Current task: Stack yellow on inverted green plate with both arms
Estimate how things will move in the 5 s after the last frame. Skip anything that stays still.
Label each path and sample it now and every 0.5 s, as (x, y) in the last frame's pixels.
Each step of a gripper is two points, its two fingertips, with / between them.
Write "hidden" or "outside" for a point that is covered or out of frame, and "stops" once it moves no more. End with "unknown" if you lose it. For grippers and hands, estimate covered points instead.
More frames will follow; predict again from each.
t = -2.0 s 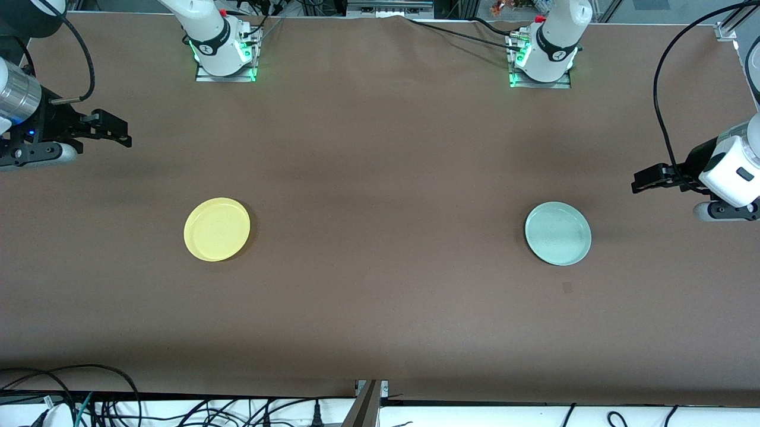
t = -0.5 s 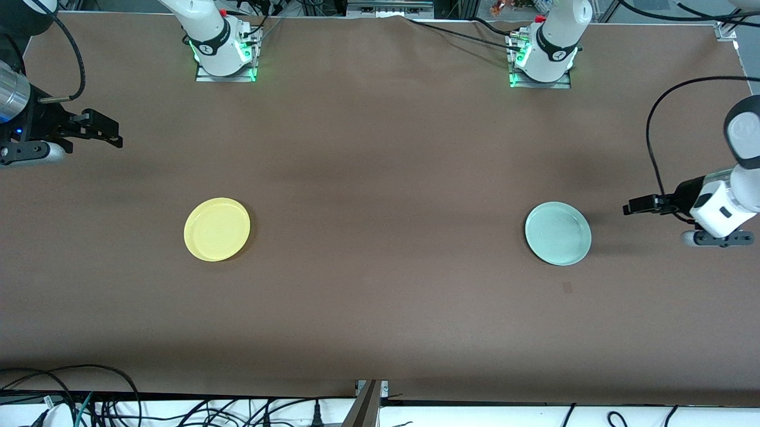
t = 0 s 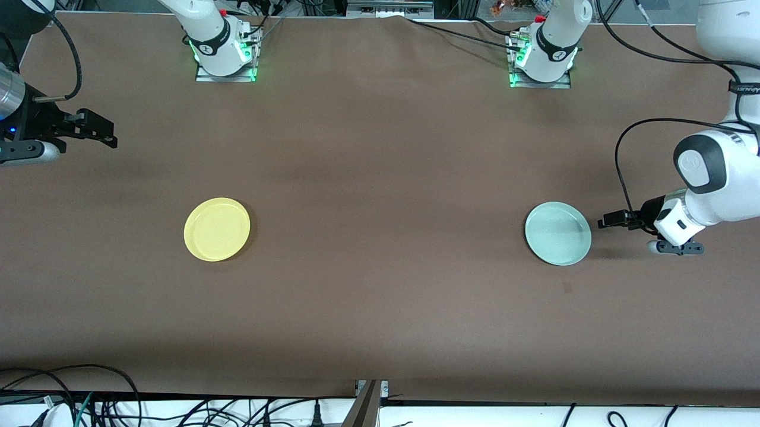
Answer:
pale green plate: (558, 234) (558, 234) (558, 234) (558, 234) (558, 234) (558, 234) (554, 233) (536, 249) (503, 262) (473, 266) (446, 264)
robot's left gripper: (599, 225)/(626, 227) (590, 230)/(616, 232) (581, 233)/(606, 235) (577, 231)/(597, 234) (578, 232)/(589, 233) (578, 232)/(588, 233) (582, 233)/(583, 233) (567, 255)/(567, 255) (538, 273)/(539, 273) (499, 276)/(499, 277) (464, 266)/(465, 267)

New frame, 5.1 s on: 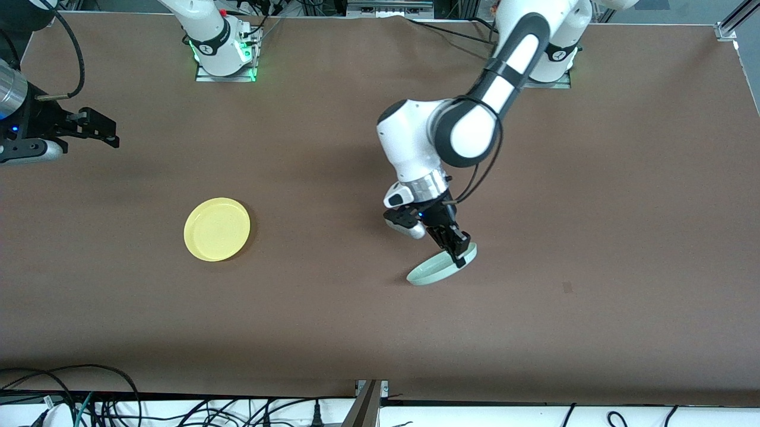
pale green plate: (442, 263) (433, 254) (423, 246) (411, 242) (404, 237) (398, 231) stops
yellow plate: (217, 229) (217, 229) (217, 229) (217, 229) (217, 229) (217, 229) (217, 229) (217, 229) (217, 229) (217, 229) (232, 233)
robot's left gripper: (461, 264)/(462, 265) (447, 249)/(447, 249) (426, 236)/(426, 236) (413, 228)/(413, 228) (393, 205)/(398, 204) (370, 188)/(391, 188) (374, 199)/(403, 199) (460, 227)/(504, 230) (572, 225)/(619, 226) (640, 204)/(685, 202) (645, 201)/(690, 199)
robot's right gripper: (68, 148)/(115, 143) (68, 148)/(115, 143) (68, 148)/(115, 143) (66, 148)/(113, 143) (66, 148)/(112, 143) (65, 148)/(112, 143) (61, 151)/(107, 148) (89, 199)/(124, 200) (146, 220)/(170, 225) (180, 228)/(193, 230) (190, 232)/(191, 232)

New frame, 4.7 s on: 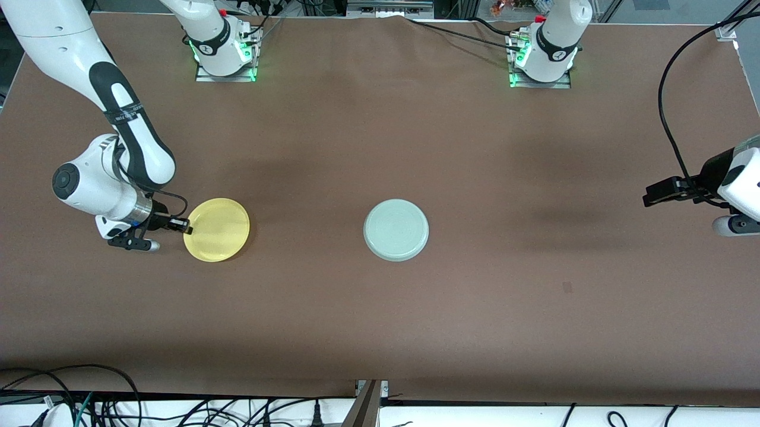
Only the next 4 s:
yellow plate: (217, 229) (243, 236) (296, 235) (378, 227) (396, 229) (399, 223) stops
robot's right gripper: (186, 230)/(190, 231) (201, 229)/(201, 230) (263, 224)/(263, 224) (348, 212)/(349, 212) (367, 215)/(367, 216) (370, 211)/(371, 211) (365, 208)/(377, 213) (314, 209)/(345, 220) (187, 182)/(227, 188)

